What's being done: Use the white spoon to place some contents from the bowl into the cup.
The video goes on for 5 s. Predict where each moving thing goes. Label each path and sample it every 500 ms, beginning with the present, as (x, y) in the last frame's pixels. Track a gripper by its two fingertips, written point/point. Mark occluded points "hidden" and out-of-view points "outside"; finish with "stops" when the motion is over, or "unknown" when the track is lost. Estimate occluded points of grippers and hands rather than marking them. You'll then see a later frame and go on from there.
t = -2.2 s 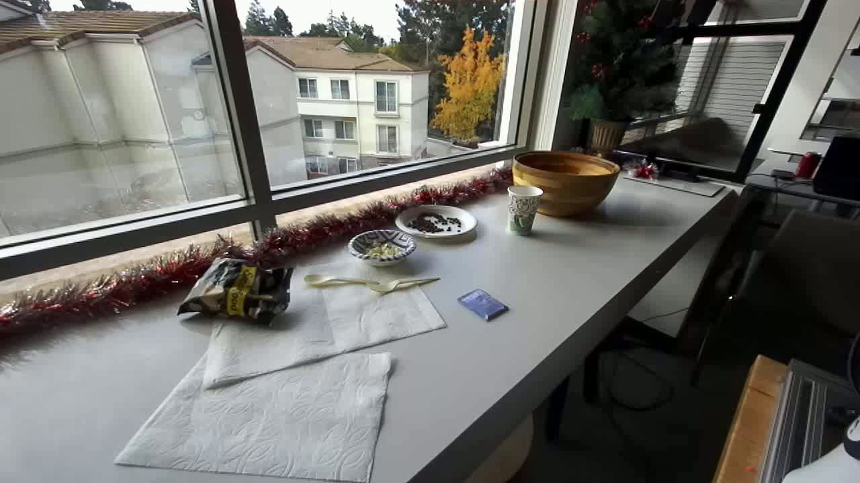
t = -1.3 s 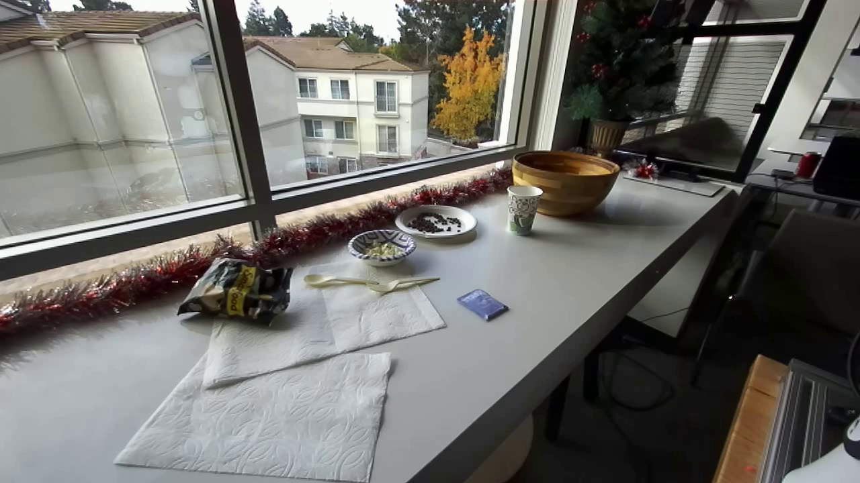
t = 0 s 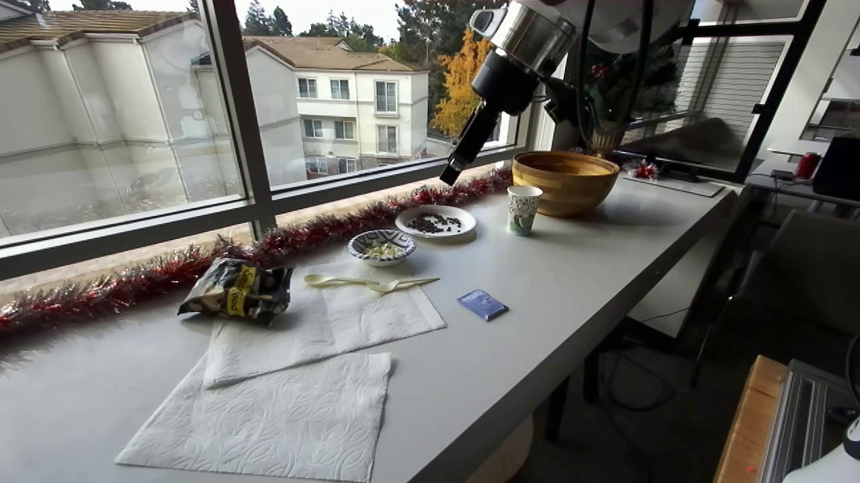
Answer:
white plastic spoon: (339, 280) (339, 280) (339, 280) (339, 280) (339, 280) (339, 280) (339, 280) (339, 280) (335, 281) (334, 268) (334, 240)
gripper: (453, 164)/(446, 181) (450, 163)/(443, 181) (435, 182)/(426, 203) (413, 198)/(404, 220) (396, 243)/(388, 268) (379, 259)/(372, 286) (364, 253)/(355, 280) (354, 260)/(342, 281) (344, 276)/(338, 287) (339, 277)/(337, 281) (334, 246)/(331, 249)

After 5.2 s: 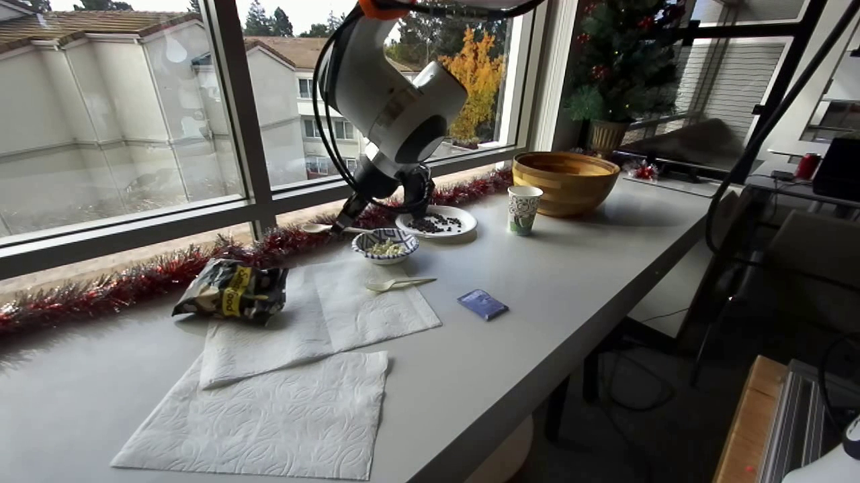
white plastic spoon: (335, 228) (361, 230) (388, 232) (409, 232) (407, 228) (408, 226) (411, 225) (413, 224) (412, 225) (408, 225) (405, 226)
gripper: (339, 229)/(337, 232) (395, 221)/(394, 225) (403, 220)/(402, 224) (419, 226)/(419, 230) (410, 224)/(411, 227) (413, 220)/(414, 223) (416, 220)/(418, 224) (416, 217)/(418, 221) (417, 220)/(419, 223) stops

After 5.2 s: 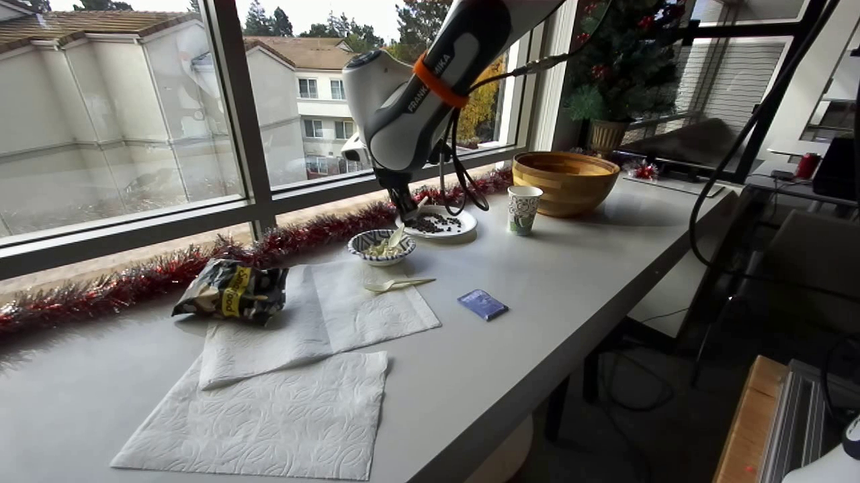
white plastic spoon: (403, 227) (405, 226) (406, 225) (408, 226) (410, 233) (409, 233) (407, 232) (399, 234) (391, 236) (385, 239) (381, 241)
gripper: (407, 219)/(409, 223) (405, 214)/(407, 217) (409, 214)/(412, 217) (411, 215)/(414, 217) (412, 222)/(415, 225) (410, 223)/(413, 226) (409, 227)/(411, 230) (401, 231)/(402, 235) (391, 236)/(392, 239) (388, 238)/(388, 242) (384, 241)/(384, 244)

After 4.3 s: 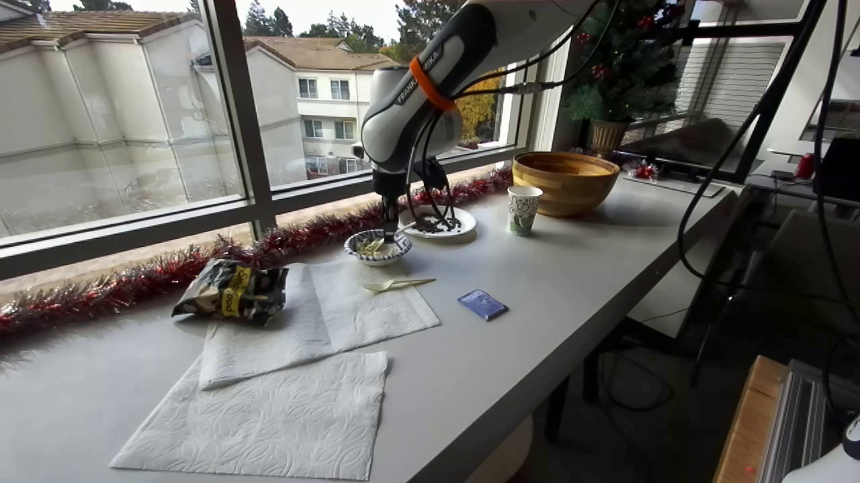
white plastic spoon: (387, 237) (383, 240) (379, 242) (372, 240) (374, 233) (379, 221) (392, 202) (438, 178) (486, 168) (525, 173) (540, 183)
gripper: (389, 237)/(390, 240) (385, 240)/(385, 243) (383, 241)/(382, 244) (375, 242)/(375, 244) (378, 235)/(378, 237) (384, 226)/(384, 228) (396, 204)/(395, 206) (439, 177)/(438, 178) (492, 170)/(489, 171) (531, 173)/(527, 175) (548, 182)/(544, 184)

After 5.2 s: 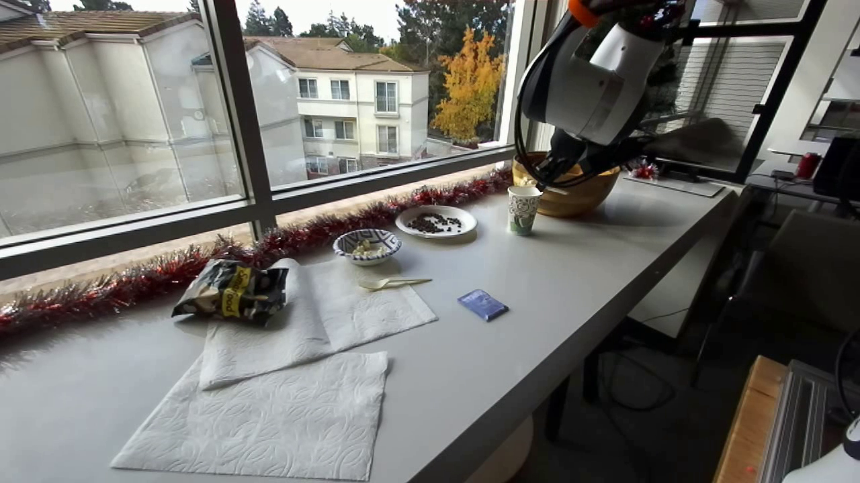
gripper: (544, 186)/(540, 188) (544, 187)/(540, 189) (552, 186)/(548, 188) (549, 181)/(545, 184) (548, 182)/(544, 185) (546, 177)/(543, 181) (548, 175)/(545, 179) (546, 174)/(544, 179) (545, 173)/(544, 178) (545, 165)/(544, 171) (521, 174)/(520, 179)

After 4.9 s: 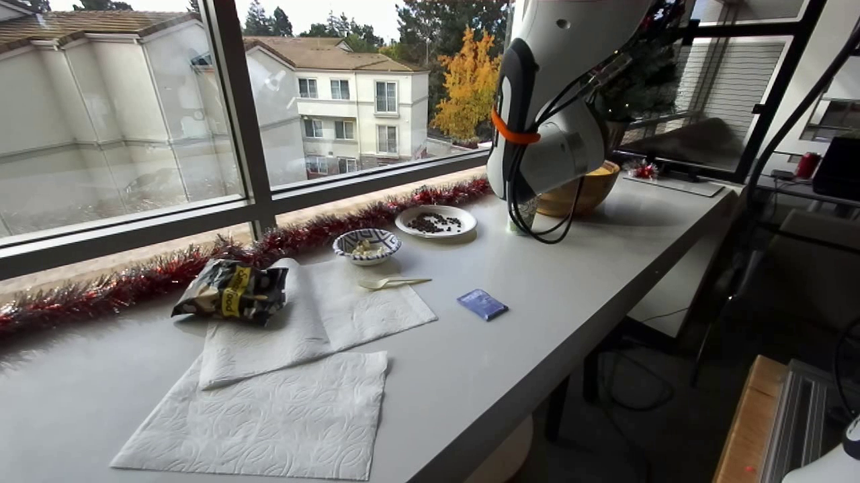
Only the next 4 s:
white plastic spoon: hidden (473, 182) (408, 209) (411, 226) (400, 232) (389, 239) (382, 245) stops
gripper: (526, 172)/(524, 177) (474, 181)/(472, 185) (411, 206)/(408, 209) (413, 224)/(410, 226) (403, 231)/(400, 233) (393, 238)/(390, 240) (386, 244)/(383, 246) (391, 223)/(378, 232) (433, 176)/(406, 190)

